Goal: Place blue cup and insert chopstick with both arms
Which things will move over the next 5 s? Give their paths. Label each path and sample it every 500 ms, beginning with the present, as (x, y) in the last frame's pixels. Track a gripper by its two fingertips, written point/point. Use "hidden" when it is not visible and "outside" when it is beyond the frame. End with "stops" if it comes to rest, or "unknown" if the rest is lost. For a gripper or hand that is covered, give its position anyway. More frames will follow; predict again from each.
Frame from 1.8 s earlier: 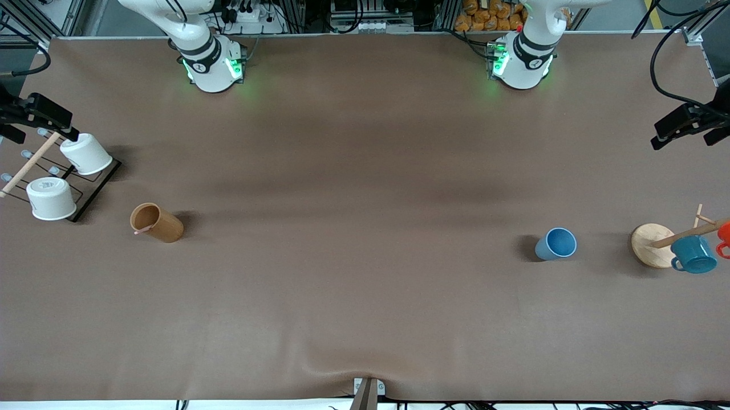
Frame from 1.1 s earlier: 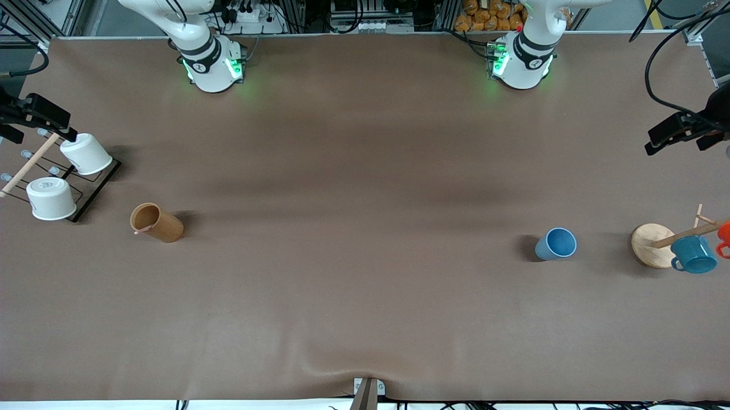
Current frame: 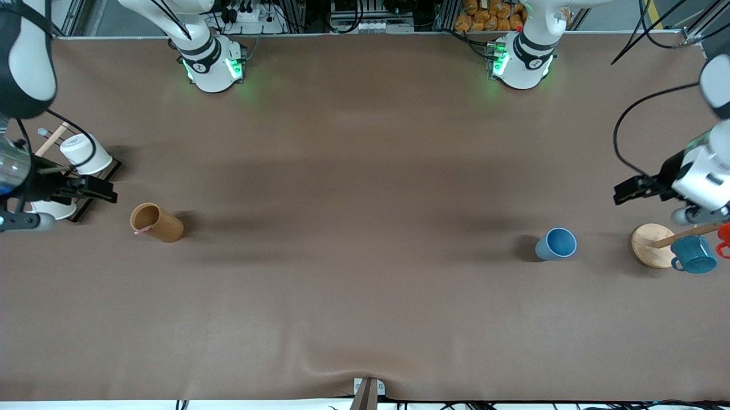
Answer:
blue cup: (557, 244) (557, 244) (557, 244) (557, 244) (557, 244) (556, 244) (547, 248) (507, 250) (465, 245) (419, 234) (386, 215)
robot's left gripper: (617, 202)/(659, 198) (599, 224)/(638, 223) (579, 235)/(617, 237) (569, 245)/(604, 247) (562, 245)/(589, 247) (568, 246)/(575, 247) (562, 251)/(564, 251) (523, 255)/(525, 256) (477, 248)/(479, 249) (435, 239)/(437, 239) (395, 212)/(397, 212)
robot's right gripper: (73, 201)/(115, 199) (97, 215)/(137, 212) (102, 223)/(141, 219) (108, 232)/(146, 228) (114, 239)/(151, 235) (116, 239)/(153, 234) (115, 233)/(150, 230) (126, 236)/(156, 232) (126, 236)/(155, 232) (125, 233)/(151, 230) (137, 232)/(141, 231)

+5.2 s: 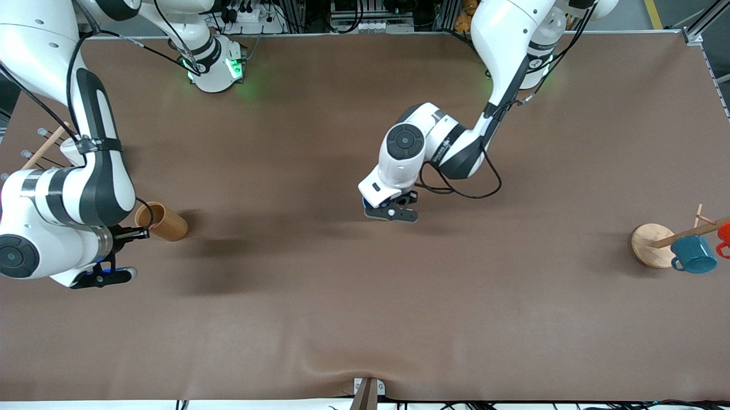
pink chopstick: (154, 226) (153, 224) (153, 222) (152, 221) (150, 220) (140, 222) (139, 224) (148, 232) (185, 237) (264, 221) (307, 209)
robot's left gripper: (388, 204)/(390, 204) (379, 195)/(381, 196) (370, 200)/(393, 202) (411, 202)/(449, 199) (493, 210)/(533, 199) (534, 198)/(575, 185) (581, 180)/(624, 166) (621, 157)/(665, 142) (640, 152)/(685, 139) (635, 152)/(680, 140) (623, 151)/(668, 140)
robot's right gripper: (136, 232)/(140, 231) (130, 233)/(134, 232) (122, 226)/(126, 225) (119, 228)/(123, 228) (120, 226)/(124, 225) (119, 225)/(124, 224) (120, 226)/(125, 224) (133, 232)/(138, 231) (166, 235)/(170, 233) (251, 217)/(255, 214) (302, 197)/(306, 195)

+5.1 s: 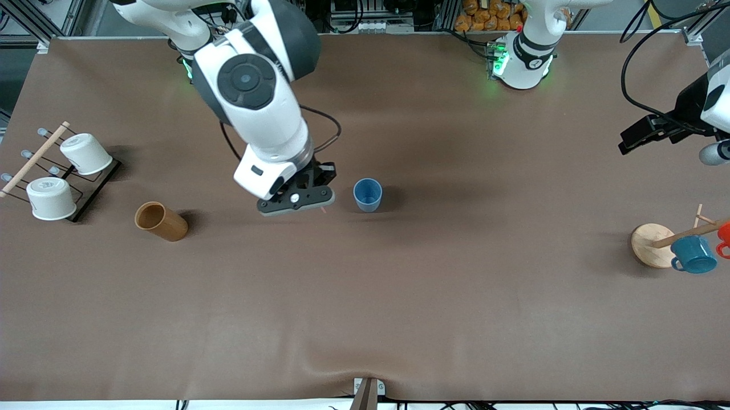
pink chopstick: (319, 205) (346, 190) (364, 179) (369, 183) (368, 187) (368, 191) (368, 195) (368, 195) (368, 195) (369, 198) (369, 201)
robot's left gripper: (624, 150)/(669, 140) (631, 146)/(677, 136) (633, 145)/(680, 136) (631, 145)/(678, 136) (631, 143)/(678, 134) (635, 143)/(682, 134) stops
robot's right gripper: (310, 193)/(314, 192) (343, 175)/(347, 174) (356, 164)/(360, 164) (364, 168)/(369, 168) (362, 175)/(366, 175) (360, 182)/(364, 182) (362, 185)/(366, 185) (363, 184)/(367, 184) (366, 182)/(370, 182) (356, 186)/(377, 184) (347, 187)/(382, 184)

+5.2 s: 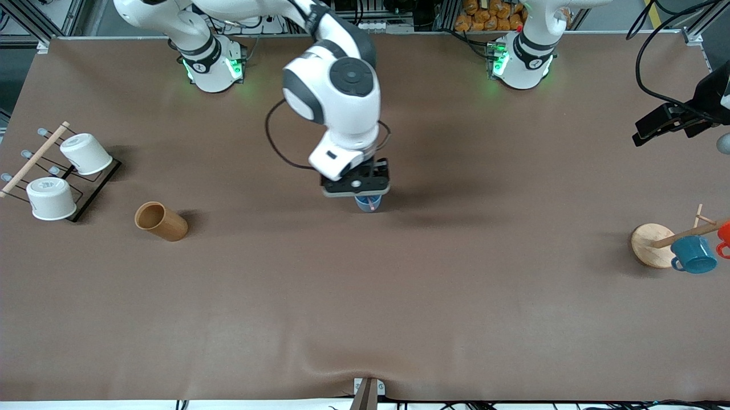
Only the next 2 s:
robot's right gripper: (334, 191)/(371, 188) (230, 205)/(273, 198) (76, 209)/(119, 201) (49, 153)/(94, 149) (51, 139)/(95, 141)

